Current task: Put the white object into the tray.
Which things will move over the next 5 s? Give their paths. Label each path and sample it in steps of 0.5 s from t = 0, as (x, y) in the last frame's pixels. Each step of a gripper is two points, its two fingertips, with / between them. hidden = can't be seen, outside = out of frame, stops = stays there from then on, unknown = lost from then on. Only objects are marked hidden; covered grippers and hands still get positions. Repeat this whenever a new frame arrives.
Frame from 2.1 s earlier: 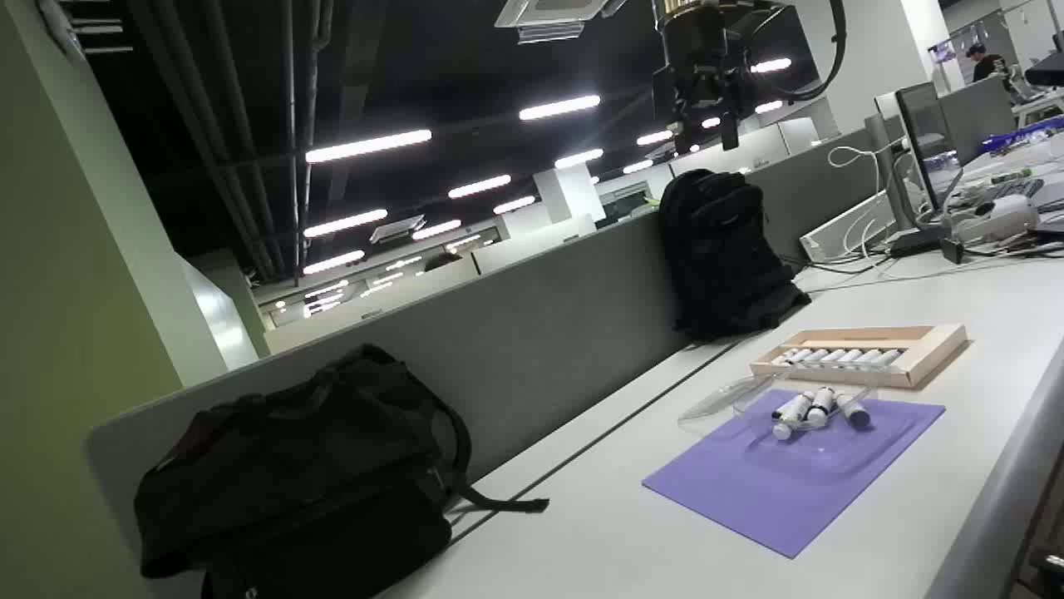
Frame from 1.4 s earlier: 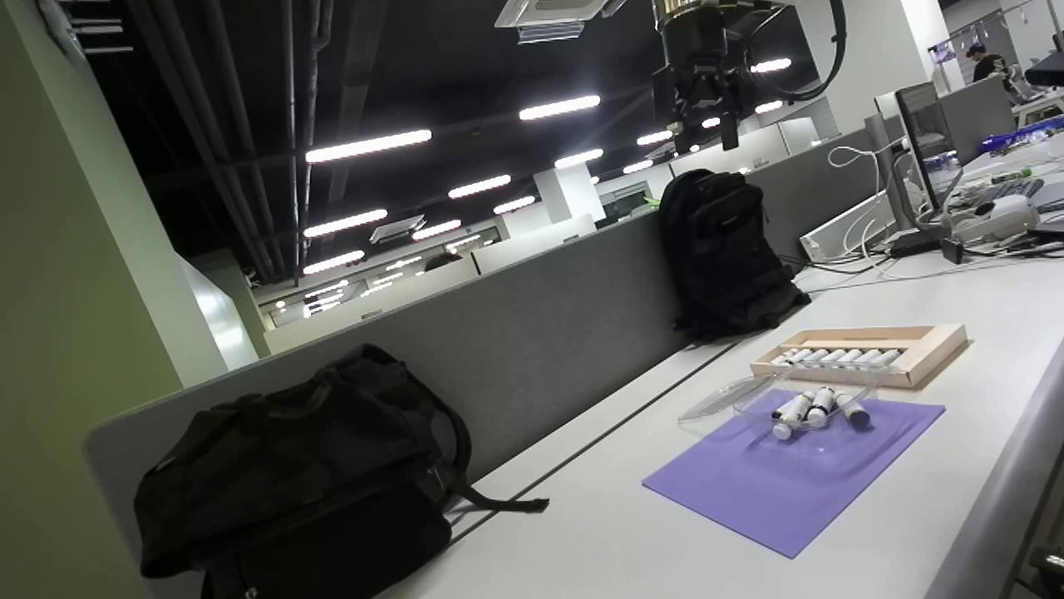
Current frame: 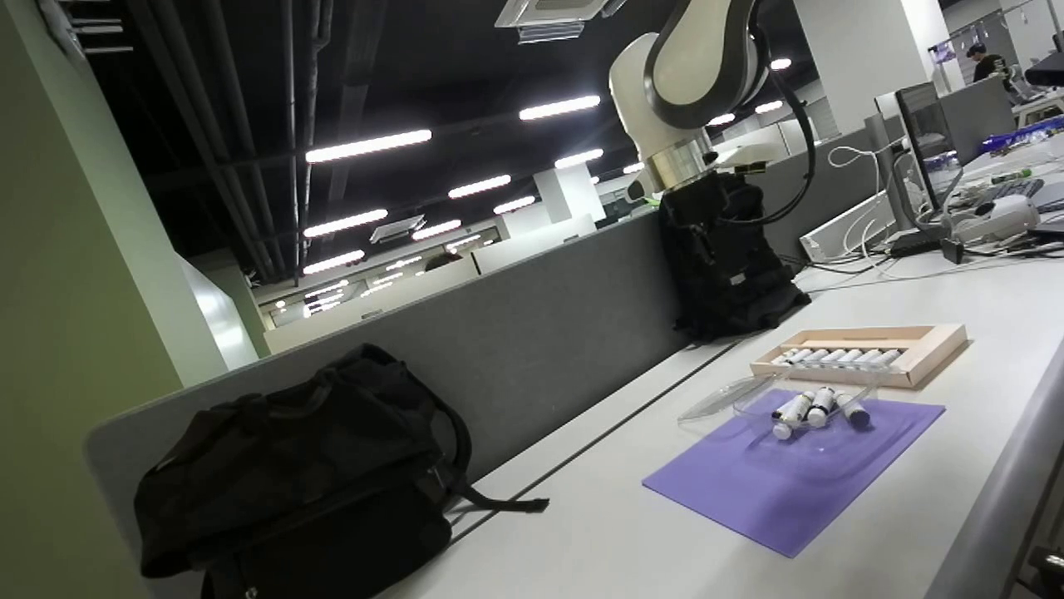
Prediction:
small white bottle: (793, 416) (793, 416) (793, 416) (793, 416) (793, 416) (793, 416) (793, 416) (793, 416) (792, 415) (791, 414) (789, 364)
gripper: (726, 283)/(743, 297) (727, 288)/(755, 301) (749, 326)/(796, 329) (754, 346)/(803, 345) (761, 358)/(812, 355) (765, 390)/(820, 389) (767, 405)/(822, 406) (776, 416)/(808, 417) (785, 418)/(800, 419) (785, 413)/(798, 414) (766, 356)/(779, 356)

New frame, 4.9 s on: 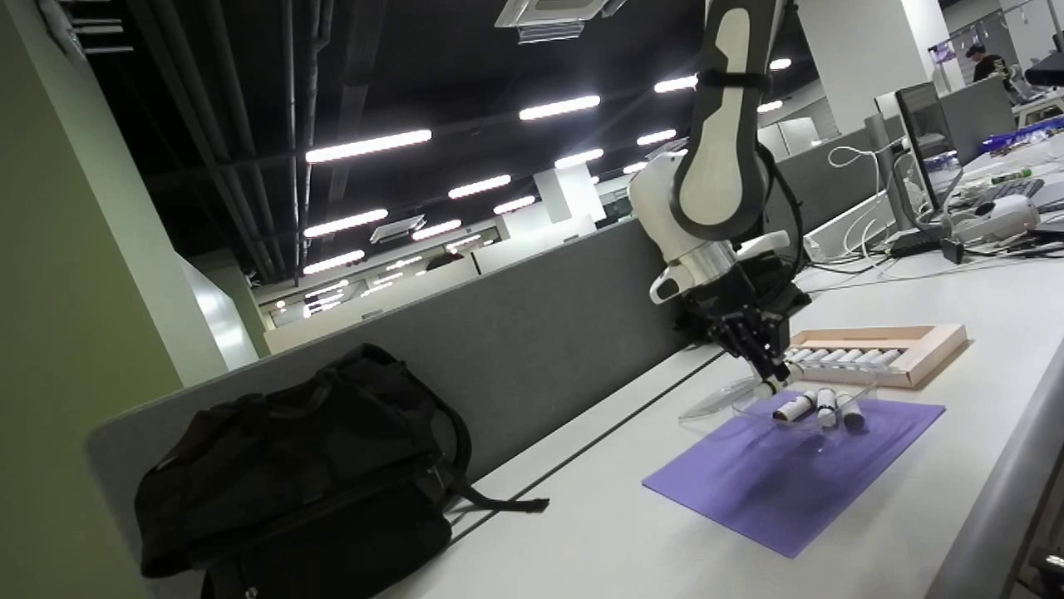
small white bottle: (776, 379) (823, 322) (874, 294) (891, 283) (888, 290) (882, 301) (885, 314) (889, 328) (893, 339) stops
gripper: (770, 378)/(782, 377) (805, 315)/(817, 314) (868, 290)/(882, 290) (883, 276)/(897, 276) (884, 278)/(898, 279) (872, 293)/(885, 294) (879, 313)/(894, 313) (878, 325)/(893, 326) (885, 330)/(899, 331) (886, 329)/(898, 331) (856, 322)/(886, 328)

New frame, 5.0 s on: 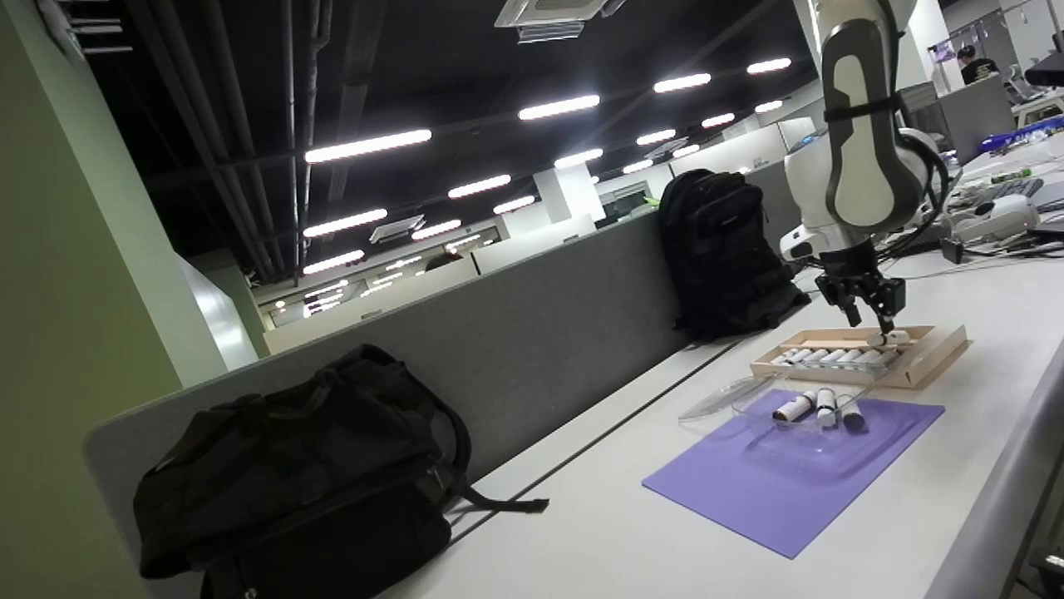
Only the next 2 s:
small white bottle: (889, 338) (873, 338) (847, 338) (821, 338) (804, 338)
gripper: (856, 322)/(886, 328) (829, 323)/(832, 324) (835, 326)/(836, 326) (835, 322)/(836, 322) (846, 315)/(846, 315)

